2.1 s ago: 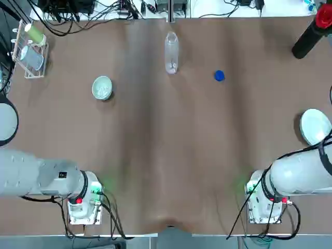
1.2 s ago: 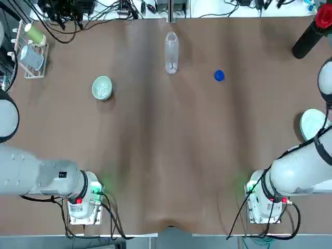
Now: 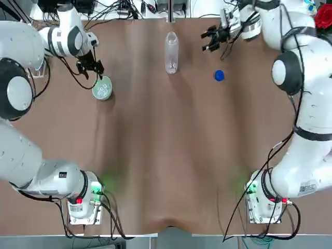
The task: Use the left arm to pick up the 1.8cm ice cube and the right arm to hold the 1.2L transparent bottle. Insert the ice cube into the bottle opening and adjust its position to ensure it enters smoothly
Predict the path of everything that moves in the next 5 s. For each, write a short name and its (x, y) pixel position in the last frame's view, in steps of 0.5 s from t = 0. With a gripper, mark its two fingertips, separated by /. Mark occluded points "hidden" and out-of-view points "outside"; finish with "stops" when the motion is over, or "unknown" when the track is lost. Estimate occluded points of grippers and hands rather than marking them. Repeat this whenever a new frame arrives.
small clear ice cube: (103, 90) (103, 90) (103, 90) (103, 90) (103, 89) (102, 88) (102, 86) (103, 73) (103, 61) (117, 47) (138, 32)
left gripper: (87, 79)/(101, 79) (93, 87)/(106, 87) (95, 90)/(109, 90) (96, 92)/(109, 92) (97, 91)/(109, 91) (98, 89)/(107, 89) (99, 87)/(106, 87) (100, 74)/(107, 75) (100, 62)/(108, 62) (113, 48)/(121, 48) (135, 33)/(143, 32)
right gripper: (201, 36)/(203, 49) (188, 45)/(188, 59) (182, 50)/(182, 65) (178, 51)/(177, 65) (177, 51)/(174, 66) stops

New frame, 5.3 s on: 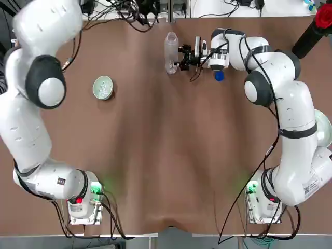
small clear ice cube: (151, 23) (161, 28) (170, 34) (171, 46) (172, 58) (173, 67) stops
left gripper: (148, 24)/(157, 22) (158, 30)/(166, 28) (166, 34)/(173, 32) (164, 35)/(174, 31) (162, 35)/(175, 29) (155, 33)/(170, 26) (127, 22)/(142, 19) (70, 15)/(88, 15) (67, 24)/(86, 24) (56, 24)/(75, 23) (53, 19)/(73, 18)
right gripper: (176, 50)/(174, 64) (176, 50)/(174, 64) (176, 50)/(174, 64) (177, 49)/(174, 63) (178, 48)/(175, 62) (179, 46)/(176, 60) (183, 44)/(181, 58) (195, 37)/(195, 53) (221, 20)/(222, 35) (252, 10)/(248, 23) (278, 0)/(277, 10)

